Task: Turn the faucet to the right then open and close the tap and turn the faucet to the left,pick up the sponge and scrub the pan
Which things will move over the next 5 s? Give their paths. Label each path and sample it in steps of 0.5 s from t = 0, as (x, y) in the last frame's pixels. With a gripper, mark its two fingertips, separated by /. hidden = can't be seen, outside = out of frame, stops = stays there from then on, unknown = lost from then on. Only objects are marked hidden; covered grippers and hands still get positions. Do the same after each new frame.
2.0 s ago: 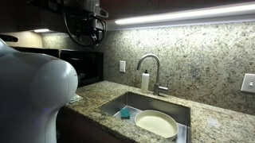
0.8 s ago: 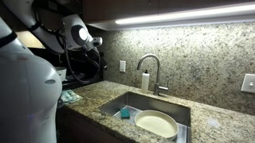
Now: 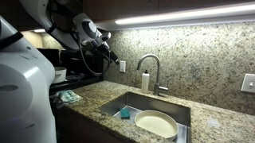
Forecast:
gripper: (118, 64)/(112, 63) (121, 64)/(114, 63) (129, 66)/(122, 64) (134, 67)/(127, 65) (138, 66)/(131, 65) (138, 67)/(131, 66) (142, 66)/(134, 65) (143, 67)/(136, 66) (145, 70)/(137, 68) (148, 72)/(140, 71) (152, 75)/(145, 73)

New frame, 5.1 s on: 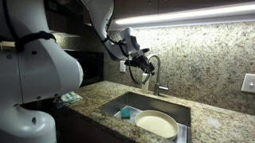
gripper: (153, 75)/(146, 73) (158, 71)/(150, 69) (160, 69)/(152, 66) (157, 70)/(150, 65) (156, 74)/(150, 66) (156, 65)/(149, 58) (157, 67)/(150, 59) (157, 67)/(150, 57) (148, 66)/(141, 56) (151, 65)/(144, 55) (164, 60)/(157, 49)

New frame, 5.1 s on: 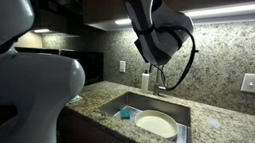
gripper: (164, 61)/(157, 51) (177, 74)/(169, 63) (174, 78)/(168, 67) (171, 78)/(163, 67) (177, 74)/(168, 66) (178, 77)/(167, 70) (177, 77)/(166, 71) (178, 79)/(167, 73) (177, 80)/(167, 74) (175, 81)/(165, 76) (178, 83)/(167, 78)

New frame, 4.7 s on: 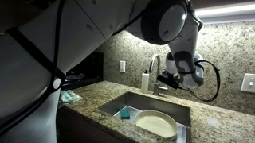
gripper: (177, 83)/(167, 78) (175, 83)/(164, 78) (174, 83)/(164, 78) (172, 84)/(162, 79) (182, 84)/(171, 79) (181, 83)/(170, 78) (179, 85)/(169, 79) (179, 86)/(169, 80) (180, 79)/(171, 73) (179, 79)/(169, 73) (179, 82)/(169, 76)

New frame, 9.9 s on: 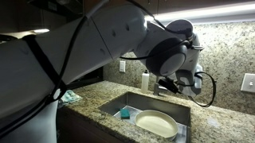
gripper: (177, 85)/(167, 79) (178, 85)/(168, 79) (178, 85)/(168, 80) (178, 85)/(169, 80) (179, 86)/(169, 80) (179, 86)/(169, 80) (180, 83)/(170, 77) (183, 80)/(173, 74) (184, 82)/(174, 76) (184, 85)/(174, 79) (184, 87)/(173, 81)

